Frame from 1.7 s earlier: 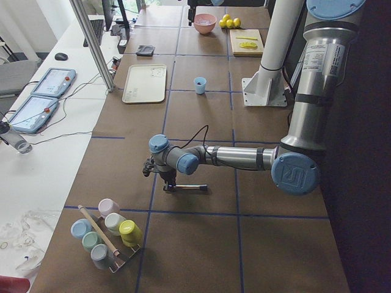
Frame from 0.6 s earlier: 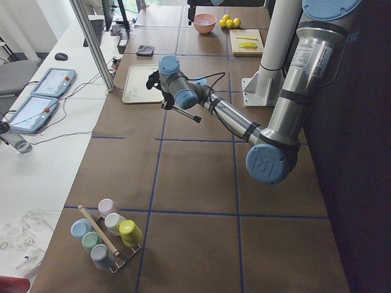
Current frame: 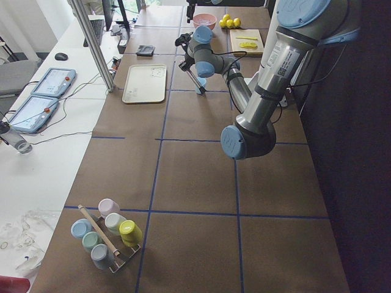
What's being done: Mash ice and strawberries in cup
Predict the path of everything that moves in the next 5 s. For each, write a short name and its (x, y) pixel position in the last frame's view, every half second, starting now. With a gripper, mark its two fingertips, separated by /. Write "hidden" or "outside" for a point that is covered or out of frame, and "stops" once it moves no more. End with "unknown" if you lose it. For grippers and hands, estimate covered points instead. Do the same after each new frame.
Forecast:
steel muddler with black tip: (194, 79) (193, 73) (192, 67) (192, 63) (193, 66) (195, 68) (197, 69) (193, 73) (187, 80) (180, 89) (183, 120)
robot's left gripper: (183, 73)/(186, 70) (184, 58)/(187, 56) (184, 52)/(187, 50) (185, 55)/(188, 53) (187, 57)/(190, 55) (190, 61)/(194, 59) (191, 62)/(194, 60) (189, 54)/(192, 52) (176, 58)/(180, 56) (170, 88)/(173, 85) (170, 121)/(172, 118)

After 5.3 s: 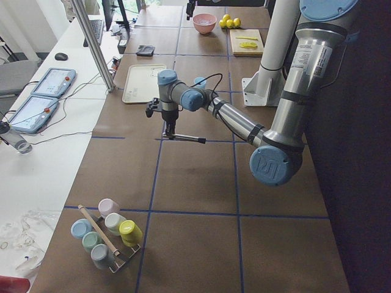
steel muddler with black tip: (185, 138) (185, 160) (186, 182) (186, 194) (186, 197) stops
robot's left gripper: (172, 142)/(173, 139) (174, 175)/(175, 171) (174, 194)/(175, 189) (174, 200)/(174, 195) (173, 202)/(174, 197) (172, 204)/(174, 195) (161, 199)/(164, 182) (152, 209)/(157, 188) (153, 214)/(157, 192) (160, 213)/(163, 190) (164, 204)/(167, 182)
robot's right gripper: (188, 22)/(191, 19) (188, 22)/(191, 19) (188, 22)/(191, 19) (188, 22)/(191, 19) (188, 22)/(191, 19) (188, 22)/(191, 19) (187, 19)/(189, 16) (189, 10)/(190, 5) (195, 9)/(194, 4) stops

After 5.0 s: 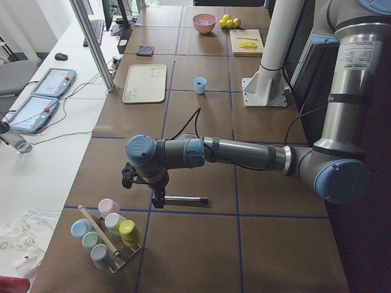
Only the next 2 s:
robot's left gripper: (164, 204)/(167, 182) (166, 205)/(169, 183) (167, 205)/(170, 183) (167, 209)/(171, 188) (167, 211)/(171, 190)

